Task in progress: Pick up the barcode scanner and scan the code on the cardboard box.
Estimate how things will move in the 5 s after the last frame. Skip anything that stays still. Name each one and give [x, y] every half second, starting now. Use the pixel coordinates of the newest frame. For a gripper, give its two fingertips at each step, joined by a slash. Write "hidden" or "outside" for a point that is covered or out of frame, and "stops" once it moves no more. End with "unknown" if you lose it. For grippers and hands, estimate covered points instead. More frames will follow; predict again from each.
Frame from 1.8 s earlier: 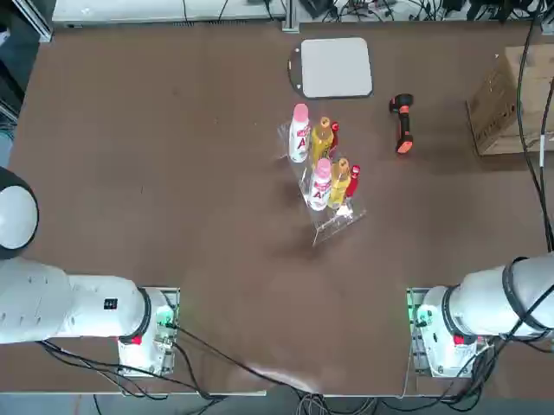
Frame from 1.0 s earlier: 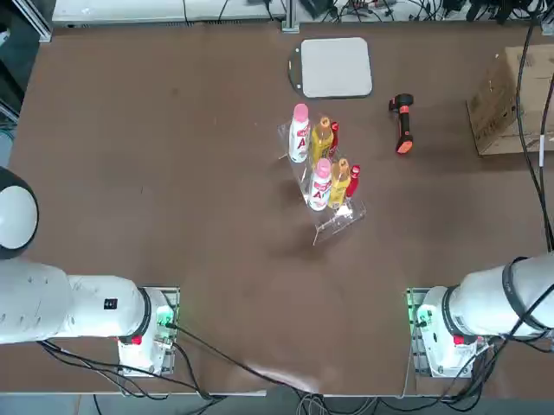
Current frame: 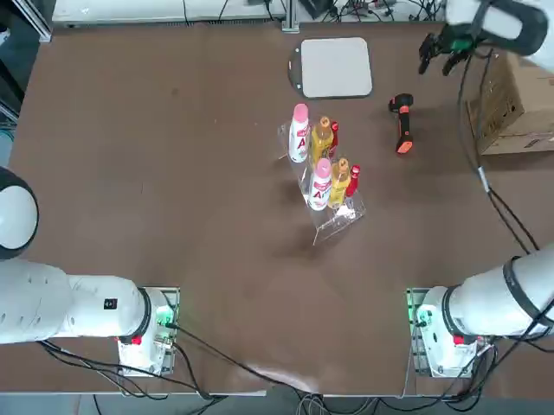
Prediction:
black and orange barcode scanner: [403, 123] [403, 123] [403, 123] [403, 123] [403, 123] [403, 123] [408, 111] [419, 88] [467, 64] [535, 72] [552, 80]
right gripper: [422, 73]/[445, 74] [411, 94]/[433, 95] [401, 115]/[422, 116] [393, 132]/[413, 132] [395, 133]/[411, 133] [396, 135]/[409, 135] [402, 125]/[414, 125] [412, 103]/[425, 104] [455, 83]/[470, 83] [521, 92]/[538, 91] [546, 99]/[552, 98]

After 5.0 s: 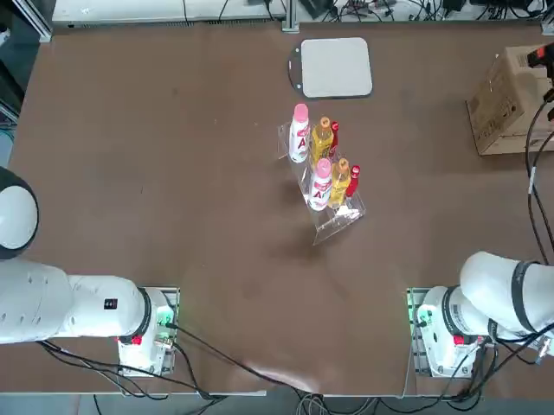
black and orange barcode scanner: [552, 80] [552, 73] [552, 66] [552, 63] [552, 66] [552, 68] [531, 49] [467, 47] [439, 97] [431, 113] [426, 122]
right gripper: [546, 99]/[552, 98] [548, 92]/[552, 91] [549, 85]/[552, 84] [549, 82]/[552, 81] [547, 85]/[552, 84] [544, 86]/[552, 86] [518, 69]/[535, 68] [456, 67]/[472, 66] [431, 112]/[444, 111] [424, 127]/[437, 126] [419, 136]/[434, 134]

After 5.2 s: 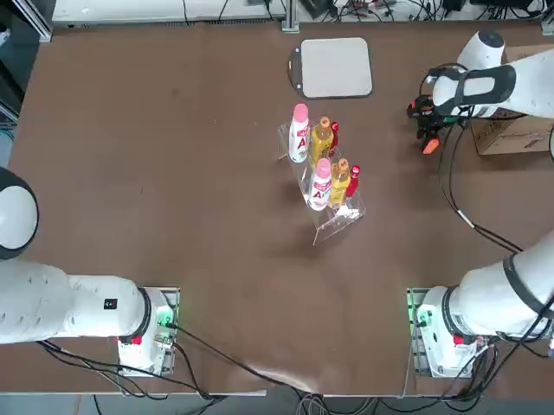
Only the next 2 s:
right gripper: [418, 137]/[435, 135] [420, 121]/[440, 122] [440, 90]/[464, 90] [461, 58]/[488, 59] [481, 27]/[512, 27]

